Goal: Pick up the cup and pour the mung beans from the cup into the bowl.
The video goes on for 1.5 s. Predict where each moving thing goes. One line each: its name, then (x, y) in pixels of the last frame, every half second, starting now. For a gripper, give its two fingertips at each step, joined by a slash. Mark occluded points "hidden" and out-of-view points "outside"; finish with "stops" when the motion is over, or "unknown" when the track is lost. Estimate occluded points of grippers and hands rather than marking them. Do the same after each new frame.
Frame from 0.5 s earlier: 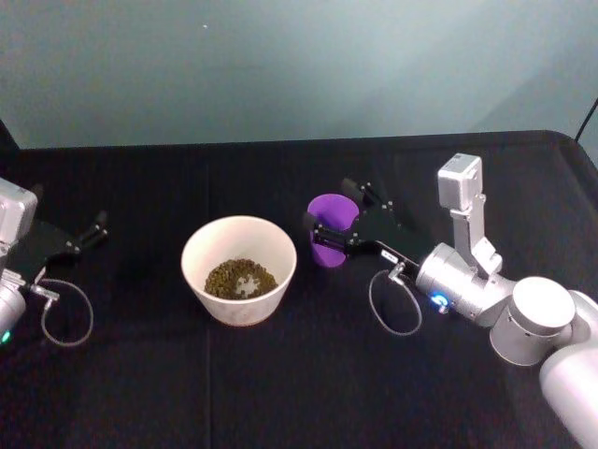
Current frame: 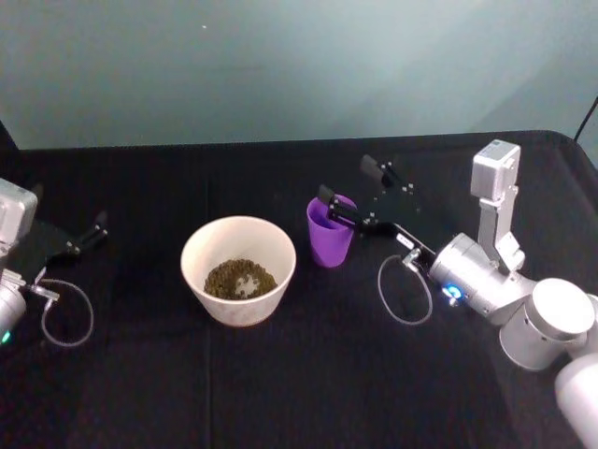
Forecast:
robot's right gripper: (322, 194)/(363, 165) (377, 174)/(428, 156) (438, 173)/(493, 169) (447, 173)/(501, 170)

